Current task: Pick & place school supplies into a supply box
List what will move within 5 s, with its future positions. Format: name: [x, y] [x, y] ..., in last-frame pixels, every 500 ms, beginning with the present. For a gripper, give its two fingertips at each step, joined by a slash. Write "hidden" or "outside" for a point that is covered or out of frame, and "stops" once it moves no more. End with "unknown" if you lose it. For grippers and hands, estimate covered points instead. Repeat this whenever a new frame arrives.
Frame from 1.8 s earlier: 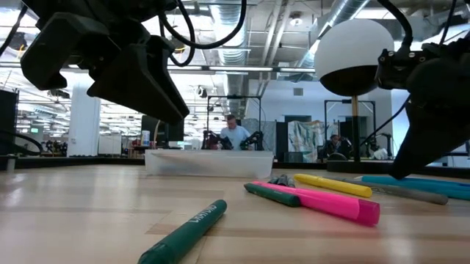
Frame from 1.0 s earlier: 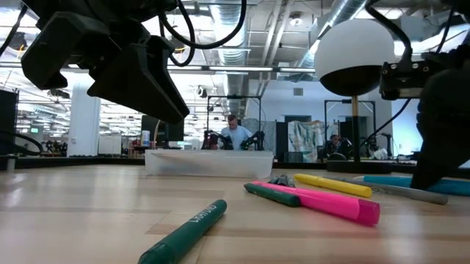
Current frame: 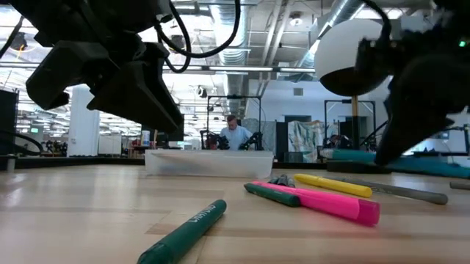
teal pen: [399, 163] [316, 135] [234, 106] [228, 122] [223, 138] hidden hidden hidden hidden hidden hidden
robot's left gripper: [183, 122]/[177, 130] [163, 135]/[155, 143] [110, 142]/[92, 150] [81, 135]/[59, 142] [85, 131]/[65, 138] [104, 115]/[91, 122] [161, 94]/[145, 101] [224, 72]/[203, 73] [260, 85]/[235, 89] [225, 127]/[175, 132] [204, 186]/[155, 200]
robot's right gripper: [376, 161]/[376, 161] [270, 99]/[271, 99] [224, 106]/[226, 106] [212, 132]/[214, 131] [216, 139]/[218, 138] [216, 130]/[218, 127] [271, 86]/[266, 86] [335, 87]/[328, 85] [381, 90]/[374, 87] [398, 86]/[388, 85] [387, 87]/[380, 86]

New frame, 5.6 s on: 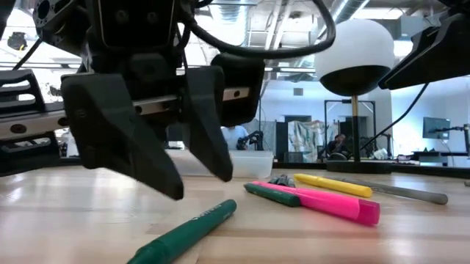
green crayon: [184, 235] [189, 235] [231, 236] [265, 234] [278, 222] [261, 197] [223, 154] [213, 128] [189, 142] hidden hidden
green crayon: [272, 194] [272, 194] [272, 194] [272, 194] [269, 193] [261, 190] [243, 186] stops
robot's left gripper: [232, 174]/[188, 191] [244, 196]/[201, 214] [237, 218]/[199, 227] [229, 222]/[203, 228] [226, 229]/[223, 230] [201, 214]/[200, 214] [193, 153]/[193, 153] [195, 125]/[195, 126] [190, 137]/[189, 140] [191, 136]/[188, 144] [184, 123]/[179, 131]
robot's right gripper: [388, 86]/[380, 86] [387, 85]/[380, 85] [388, 85]/[380, 85] [388, 85]/[380, 85] [391, 87]/[382, 87] [392, 90]/[384, 90] [392, 91]/[384, 90] [393, 91]/[384, 90] [393, 91]/[384, 90] [421, 124]/[415, 126] [467, 174]/outside

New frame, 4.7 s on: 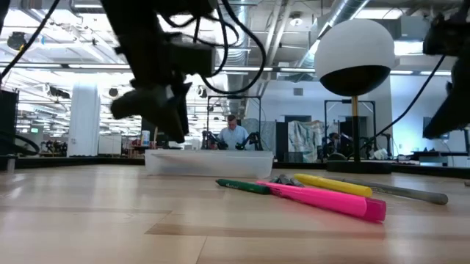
grey pen: [469, 184] [469, 184] [469, 184] [469, 184] [469, 184] [468, 186] [419, 154] [333, 118] [265, 121] [240, 136] [225, 145]
robot's left gripper: [187, 134]/[183, 142] [181, 113]/[177, 122] [179, 106]/[176, 115] [171, 107]/[169, 115] [155, 126]/[153, 136] [151, 131]/[148, 141] [152, 130]/[149, 141] [149, 133]/[146, 143] [147, 136]/[144, 147] [139, 137]/[135, 148] [140, 137]/[136, 147]
robot's right gripper: [429, 136]/[429, 138] outside outside outside outside outside [454, 170]/[453, 170] [315, 104]/[315, 104] [252, 130]/[252, 130] [231, 143]/[231, 143] [234, 138]/[236, 134]

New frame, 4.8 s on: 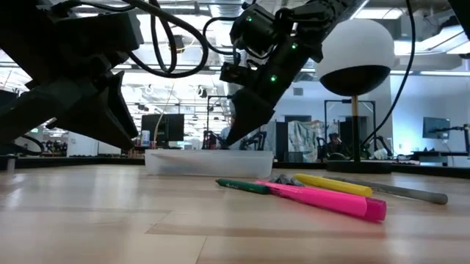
green crayon: [243, 186] [243, 186] [243, 186] [243, 186] [243, 186] [236, 185] [211, 185] [175, 183] [173, 168] [208, 127] hidden
dark grey marker: [286, 182] [286, 182] [286, 182] [286, 182] [294, 182] [307, 184] [311, 184] stops
robot's left gripper: [136, 137]/[132, 148] [174, 126]/[167, 137] [230, 138]/[220, 147] [253, 158]/[242, 164] [242, 190]/[234, 195] [197, 212]/[194, 214] [179, 213]/[176, 214] [147, 202]/[144, 203] [162, 170]/[161, 170] [201, 127]/[200, 128] [198, 134]/[197, 138]
robot's right gripper: [228, 143]/[230, 141] [247, 95]/[247, 94] [306, 66]/[305, 65] [331, 66]/[330, 65] [335, 62]/[334, 61] [335, 62]/[334, 61] [335, 64]/[335, 63] [339, 75]/[338, 73] stops

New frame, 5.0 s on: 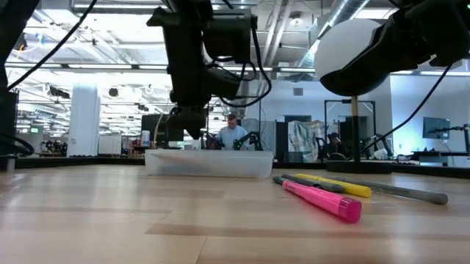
grey pen: [389, 190] [389, 190] [389, 190] [389, 190] [389, 190] [393, 190] [401, 189] [406, 188] [408, 188] [365, 141] [319, 135]
robot's left gripper: [198, 134]/[197, 138] [194, 127]/[191, 136] [167, 101]/[164, 115] [130, 102]/[126, 117] [128, 103]/[124, 119] [126, 107]/[122, 122] [121, 114]/[115, 129] [117, 118]/[111, 133] [114, 120]/[108, 136] stops
robot's right gripper: [341, 77]/[339, 76] [340, 90]/[340, 90] [338, 100]/[341, 105] [343, 147]/[348, 151] [345, 176]/[352, 175] [353, 179]/[361, 177] [380, 201]/[385, 198] [407, 203]/[407, 202] [391, 196]/[391, 196] [346, 140]/[346, 140] [252, 125]/[252, 125]

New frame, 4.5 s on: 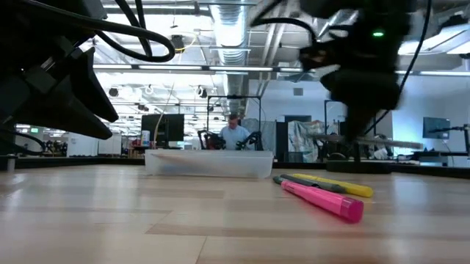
grey pen: [365, 141] [319, 135] [274, 129] [228, 123] [223, 148] [212, 146] [245, 147] [257, 149] [259, 149] [260, 150] [265, 151]
robot's left gripper: [115, 120]/[108, 135] [114, 121]/[107, 136] [106, 121]/[99, 136] [106, 121]/[99, 136] [106, 121]/[99, 136] [111, 120]/[105, 135] [123, 119]/[119, 133] [122, 119]/[118, 134] [121, 120]/[117, 135] [117, 123]/[111, 138] [111, 124]/[105, 139]
robot's right gripper: [346, 140]/[346, 140] [252, 125]/[252, 125] [231, 126]/[232, 126] [224, 123]/[224, 123] [218, 120]/[222, 119] [243, 120]/[246, 115] [229, 119]/[231, 118] [254, 136]/[260, 135] [257, 137]/[263, 138] [255, 152]/[261, 152] [256, 153]/[262, 153]

